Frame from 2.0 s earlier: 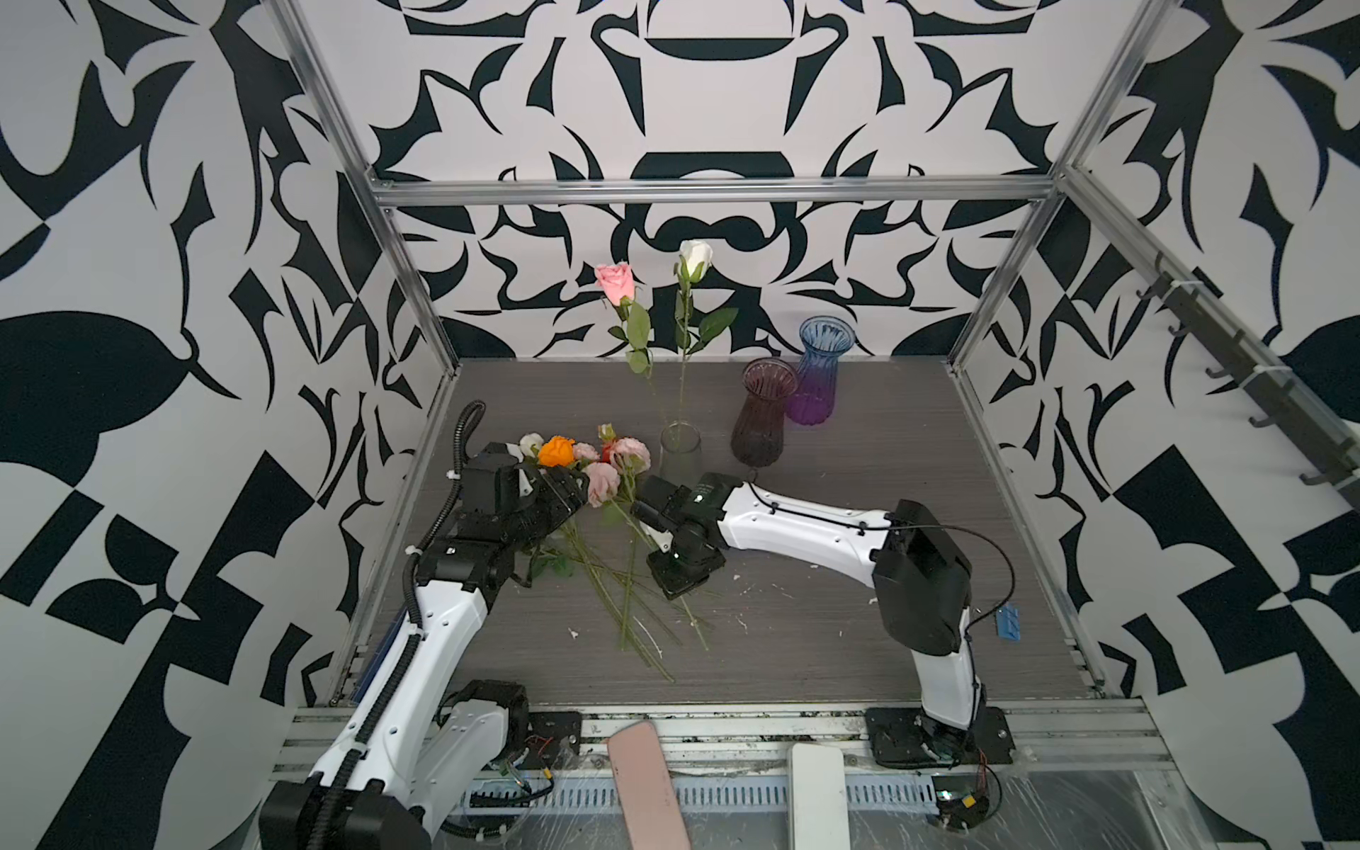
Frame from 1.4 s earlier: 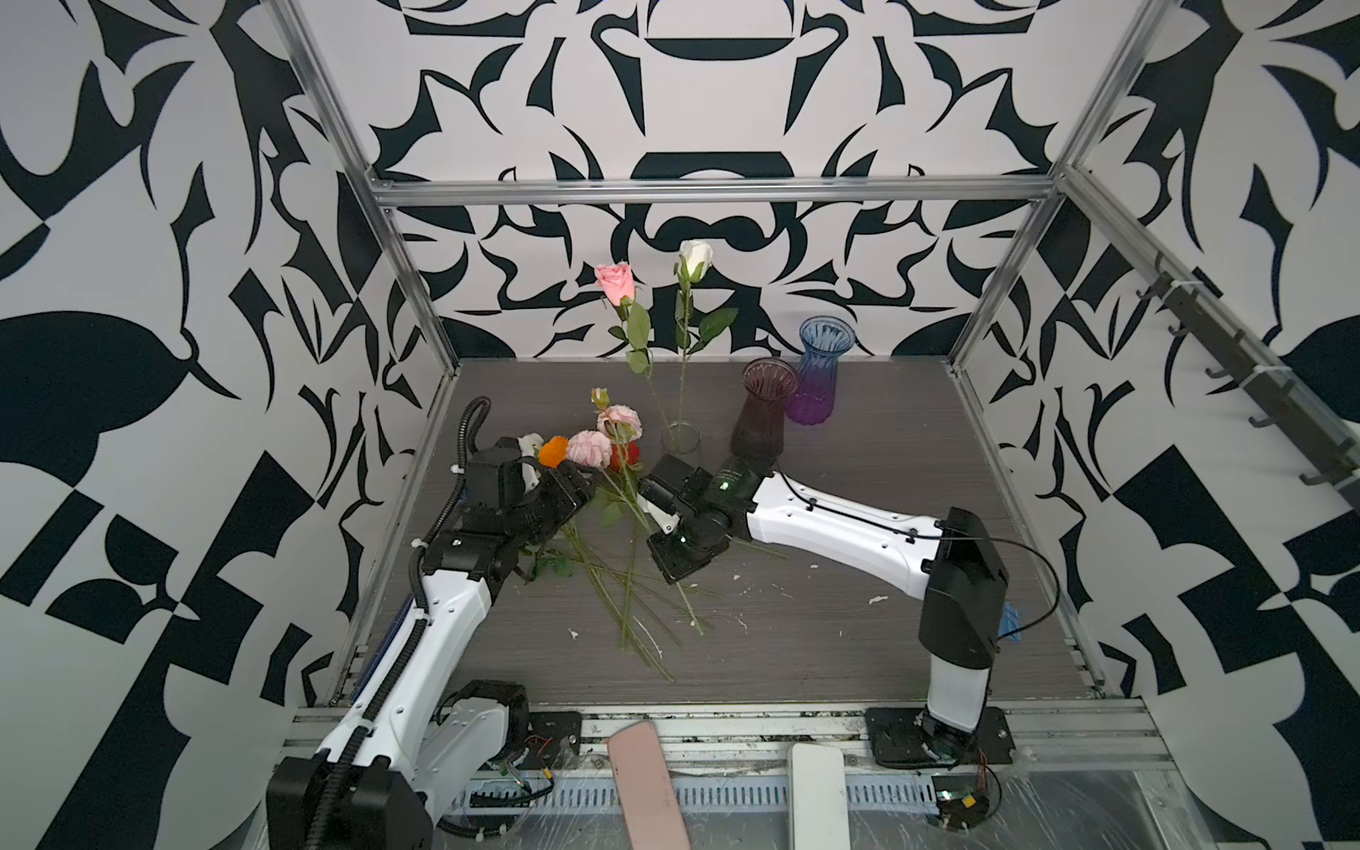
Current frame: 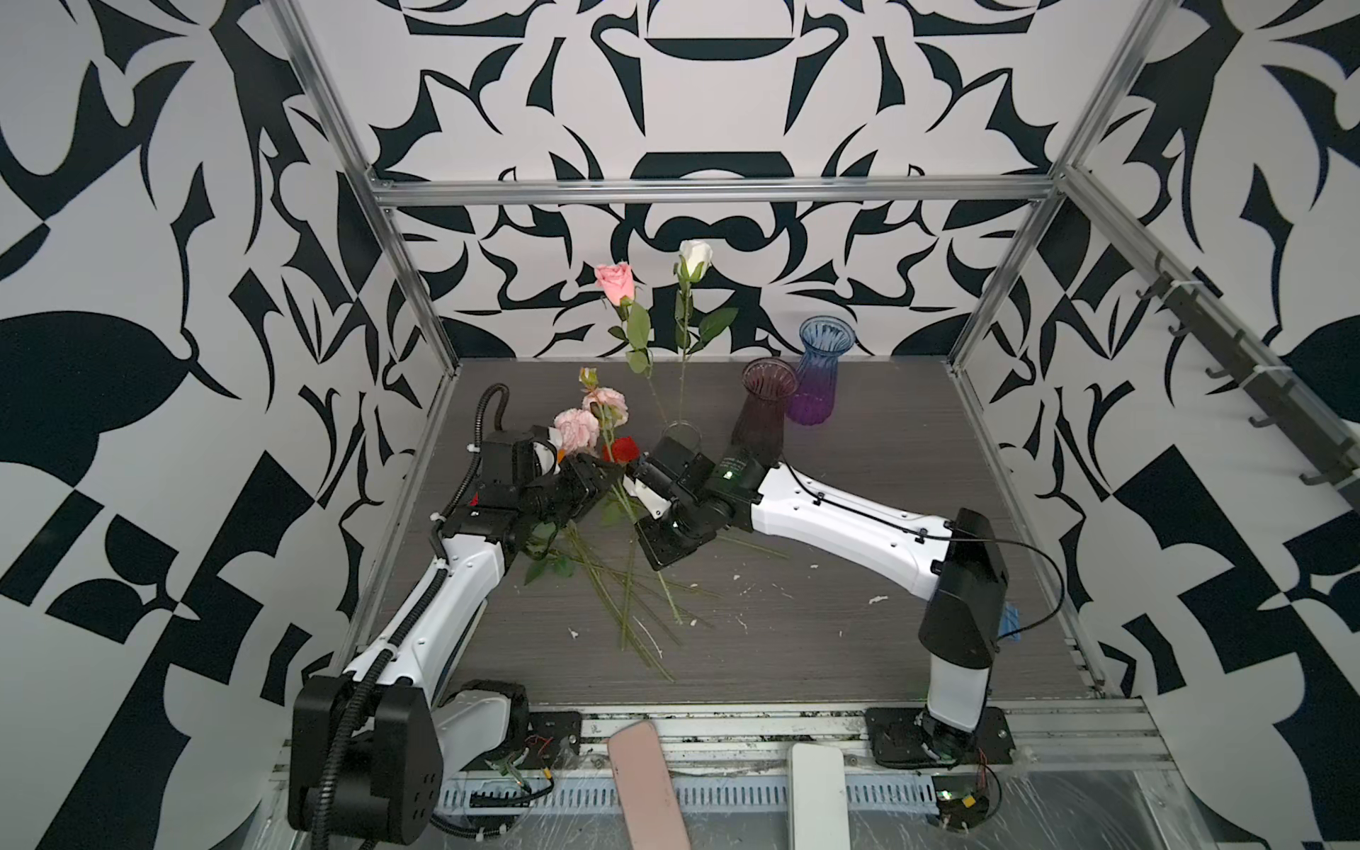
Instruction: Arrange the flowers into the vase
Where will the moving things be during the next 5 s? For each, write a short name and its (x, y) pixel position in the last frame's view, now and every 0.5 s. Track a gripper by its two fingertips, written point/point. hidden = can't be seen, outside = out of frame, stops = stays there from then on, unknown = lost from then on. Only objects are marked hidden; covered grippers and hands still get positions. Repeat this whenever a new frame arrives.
pink peony spray: (612, 472) (612, 470) (606, 466) (601, 463) (595, 459) (591, 438) (553, 364) (618, 329) (689, 312) (709, 296) (715, 309)
robot's left gripper: (608, 486)/(621, 469) (615, 484)/(623, 472) (617, 484)/(624, 474) (619, 482)/(622, 477) (619, 482)/(621, 480) (613, 461)/(614, 459) (596, 411)/(598, 411) (662, 404)/(664, 407) (702, 378)/(704, 381) (710, 359)/(712, 361) (710, 372)/(712, 374)
robot's right gripper: (647, 555)/(649, 554) (644, 552)/(646, 551) (634, 546)/(636, 545) (631, 540)/(632, 539) (630, 541)/(648, 531) (711, 484)/(730, 479) (773, 480)/(791, 482) (770, 479)/(787, 481) (785, 489)/(802, 491) (805, 487)/(823, 491) (815, 489)/(832, 493)

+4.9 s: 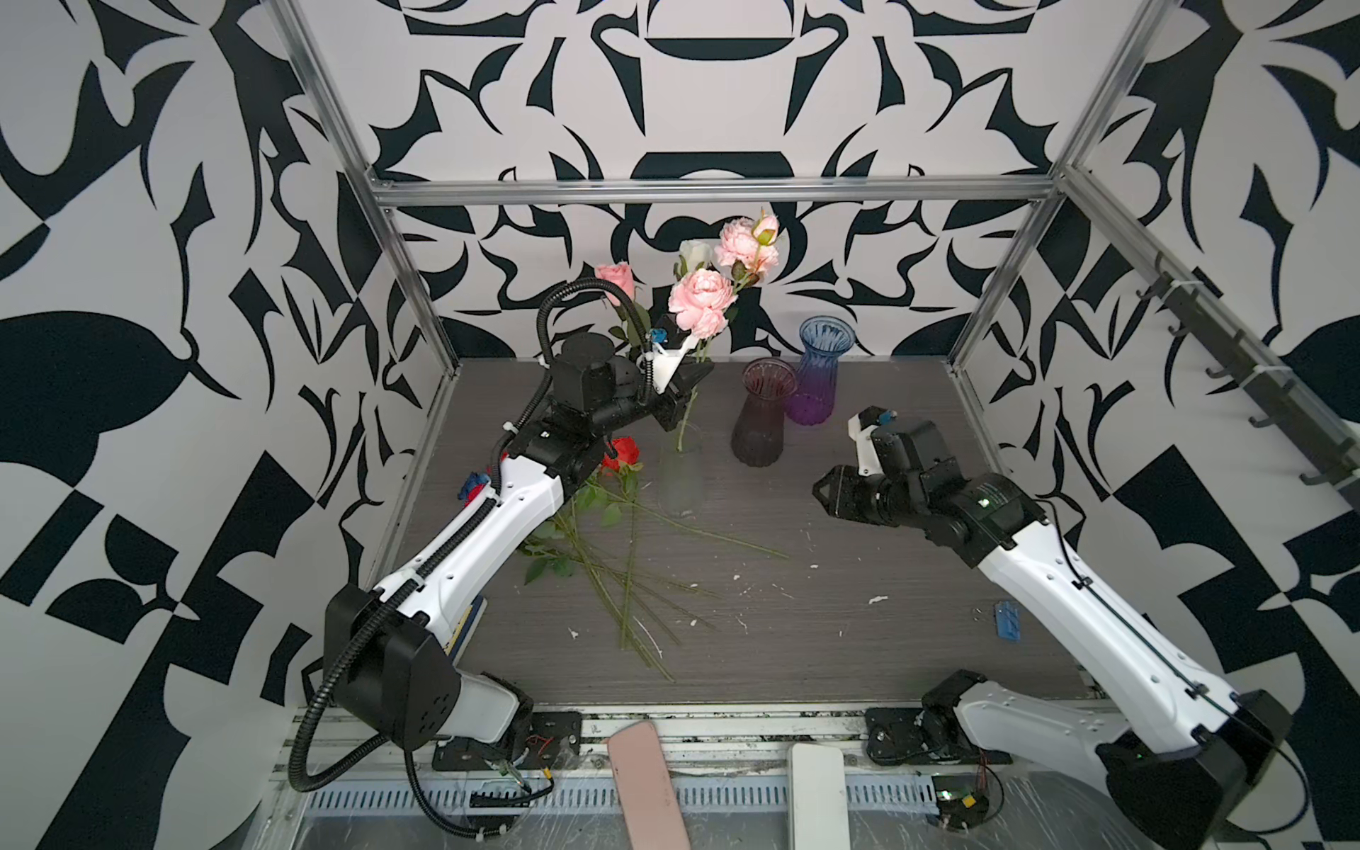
pink peony spray: (714, 300) (720, 346) (714, 393) (714, 395) (714, 395) (714, 395) (716, 395) (717, 389) (713, 369) (698, 331) (683, 304)
clear glass vase: (680, 467) (680, 467) (680, 467) (680, 467) (680, 467) (680, 467) (682, 467) (685, 461) (682, 442) (670, 405) (658, 380)
pink rose: (638, 351) (638, 351) (638, 351) (633, 357) (633, 357) (633, 357) (638, 355) (638, 350) (634, 334) (621, 304) (608, 283)
white rose: (691, 336) (691, 336) (699, 338) (697, 338) (697, 338) (697, 338) (699, 338) (702, 333) (697, 317) (678, 285) (660, 263)
robot's left gripper: (711, 364)/(713, 366) (699, 384)/(711, 398) (668, 379)/(711, 422) (646, 401)/(693, 440) (641, 456)/(686, 492) (649, 462)/(691, 494) (663, 449)/(703, 478) (678, 434)/(706, 456) (677, 416)/(705, 437) (665, 376)/(693, 393) (648, 351)/(677, 365)
robot's right gripper: (814, 489)/(831, 492) (816, 490)/(833, 494) (818, 492)/(836, 496) (812, 493)/(828, 497) (805, 497)/(821, 502) (810, 503)/(827, 508) (819, 500)/(837, 504) (821, 495)/(839, 498) (817, 489)/(835, 492) (824, 480)/(842, 481) (839, 479)/(858, 481)

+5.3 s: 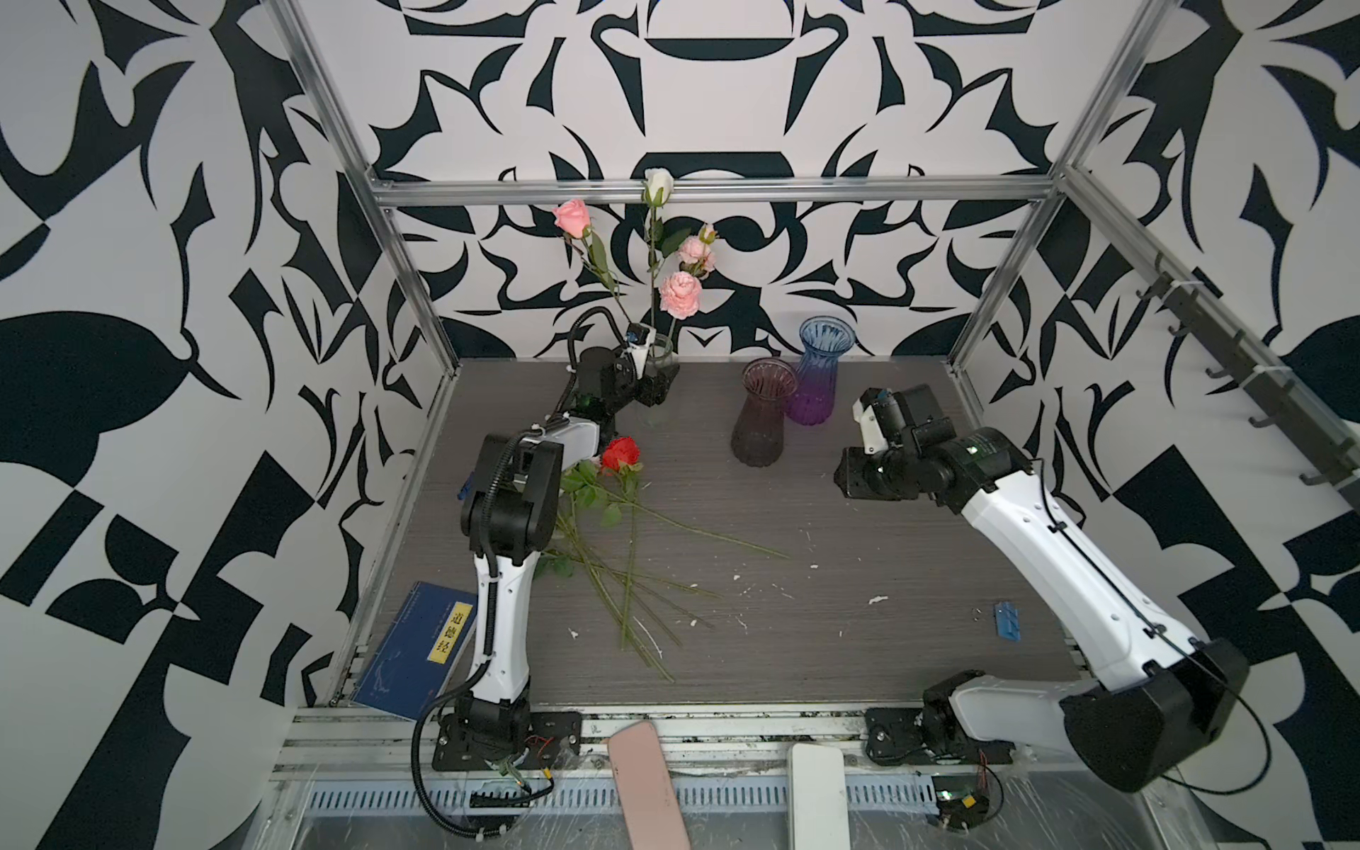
dark red glass vase: (763, 412) (763, 412) (763, 412) (763, 412) (762, 412) (756, 418) (747, 461) (729, 512) (740, 481) (727, 490) (711, 517)
orange rose: (629, 499) (629, 499) (629, 499) (629, 499) (629, 499) (629, 499) (629, 499) (629, 499) (629, 499) (628, 503) (617, 533)
robot's left gripper: (647, 351)/(676, 365) (640, 365)/(678, 385) (627, 371)/(668, 391) (602, 403)/(648, 415) (564, 458)/(610, 456) (556, 480)/(604, 475) (557, 484)/(605, 474) (566, 495)/(609, 478) stops
robot's right gripper: (836, 477)/(855, 478) (824, 474)/(854, 475) (817, 441)/(849, 448) (796, 375)/(818, 391) (786, 373)/(807, 388) (777, 392)/(780, 394) (755, 445)/(760, 446) (749, 496)/(753, 498) (755, 464)/(760, 465) (736, 479)/(740, 480) (724, 506)/(729, 507)

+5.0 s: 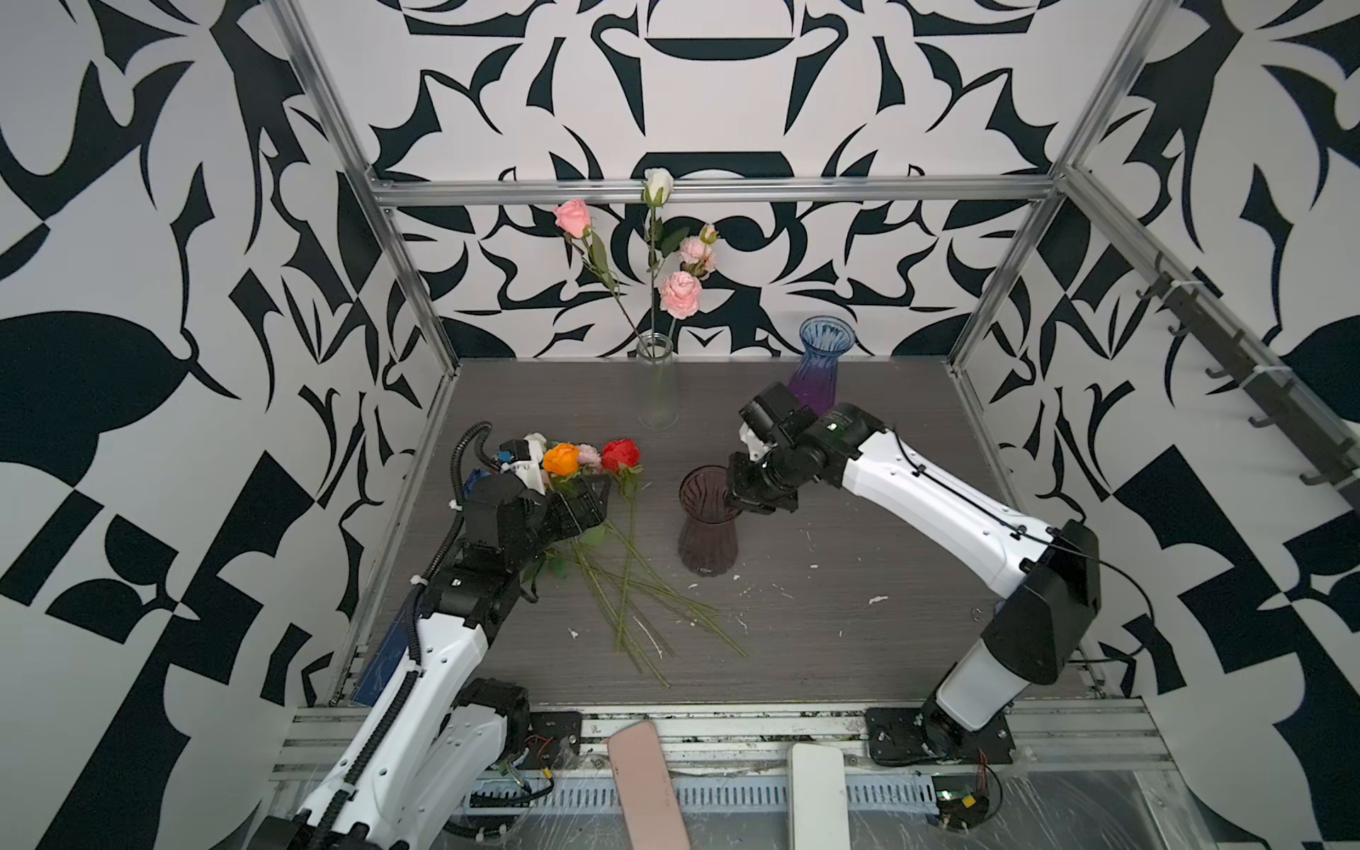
orange rose: (616, 535) (616, 535) (616, 535) (616, 535) (619, 530) (620, 496) (617, 443) (589, 360) (573, 314) (658, 308) (748, 322)
robot's left gripper: (564, 494)/(609, 479) (567, 502)/(611, 483) (590, 502)/(626, 486) (609, 525)/(630, 511) (618, 536)/(632, 524) (625, 518)/(628, 515) (619, 448)/(620, 447) (605, 379)/(606, 378) (593, 340)/(595, 339) (661, 349)/(663, 349) (724, 355)/(761, 375)
robot's right gripper: (727, 502)/(732, 503) (735, 477)/(753, 484) (787, 438)/(805, 448) (816, 459)/(832, 469) (824, 455)/(840, 466) (829, 458)/(845, 469) (826, 463)/(841, 474) stops

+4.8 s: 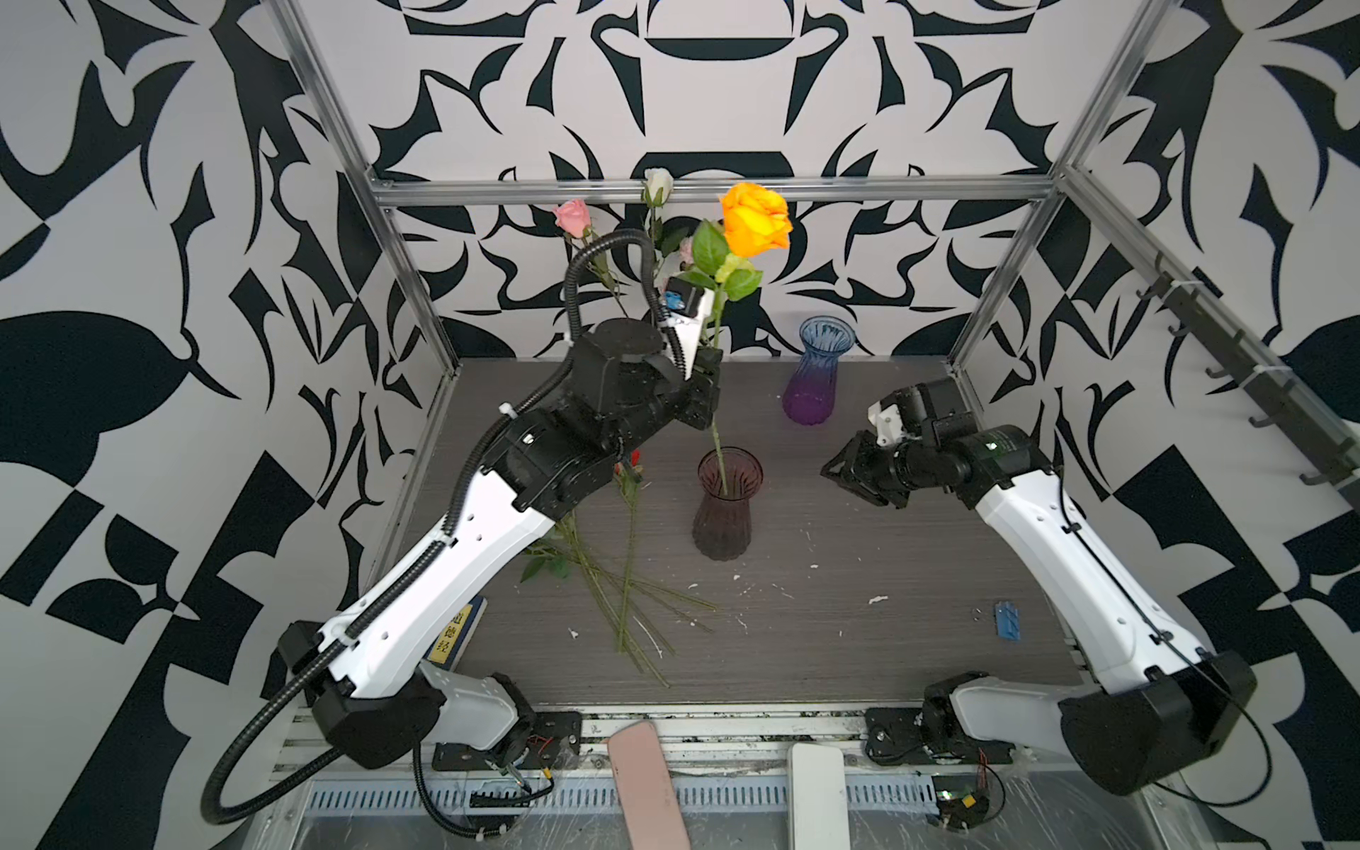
orange rose: (733, 304) (769, 350) (790, 375) stops
red rose: (627, 516) (627, 516) (627, 516) (627, 516) (627, 516) (627, 516) (628, 516) (630, 514) (644, 512) (670, 510) (676, 510)
robot's left gripper: (714, 352)/(722, 356) (718, 367)/(762, 396) (654, 397)/(695, 405) (635, 463)/(657, 459) (629, 506)/(653, 501) (623, 528)/(645, 524) (627, 528)/(643, 527) (631, 528)/(632, 528) (648, 477)/(649, 477) (660, 377)/(661, 377) (653, 382)/(663, 380)

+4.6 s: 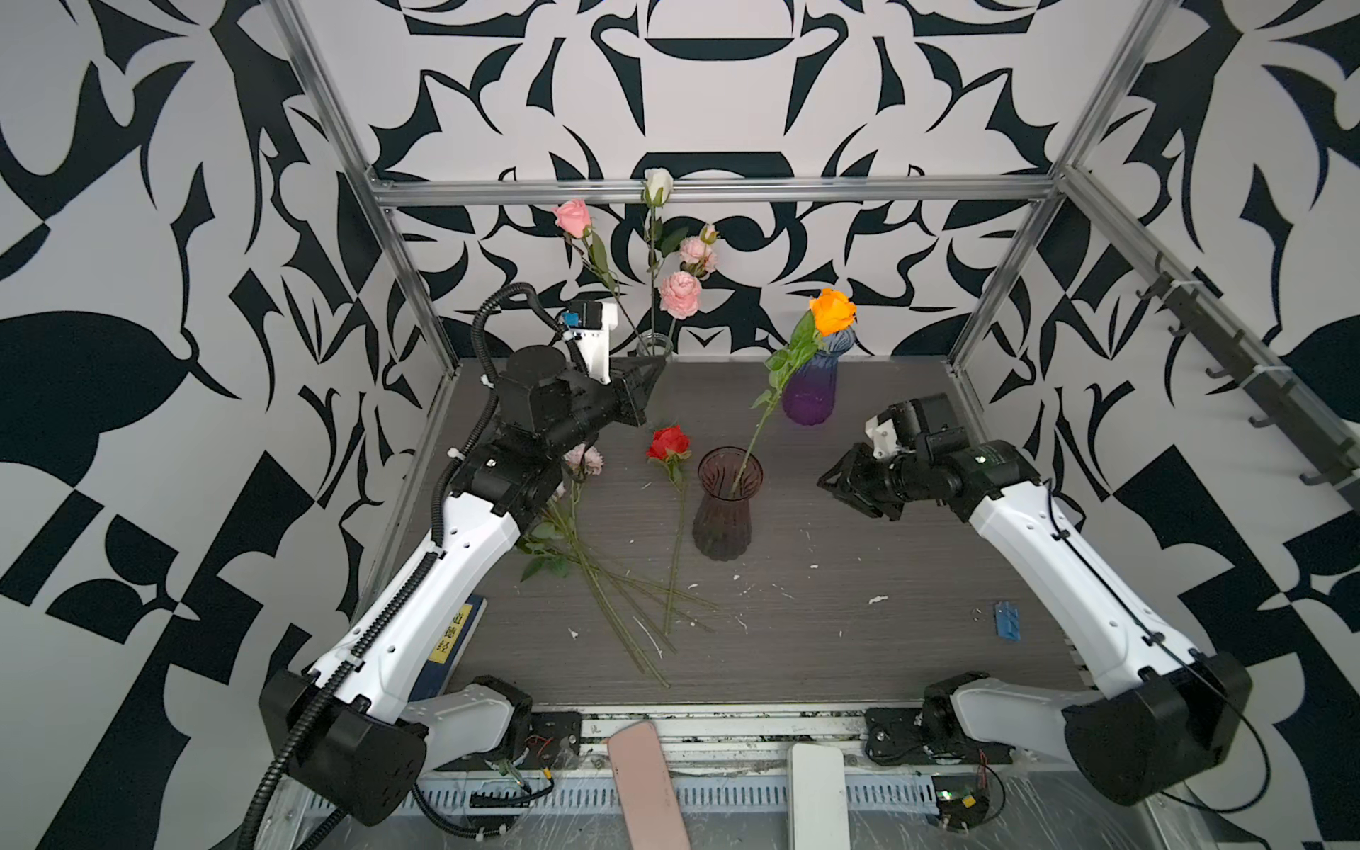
red rose: (676, 510) (676, 510) (676, 510) (676, 510) (676, 510) (676, 510) (676, 510) (656, 512) (635, 514) stops
robot's left gripper: (664, 360)/(664, 361) (647, 408)/(662, 404) (650, 478)/(672, 470) (668, 491)/(693, 481) (646, 500)/(666, 493) (655, 500)/(673, 491) (691, 480)/(707, 468) (687, 489)/(704, 478) (646, 497)/(664, 485) (643, 474)/(662, 465) (620, 522)/(642, 517)
robot's right gripper: (820, 481)/(834, 492) (824, 482)/(838, 494) (828, 486)/(843, 497) (848, 486)/(862, 498) (851, 486)/(866, 498) (848, 487)/(862, 499) (852, 486)/(866, 498) (856, 488)/(871, 500) (853, 487)/(867, 499) stops

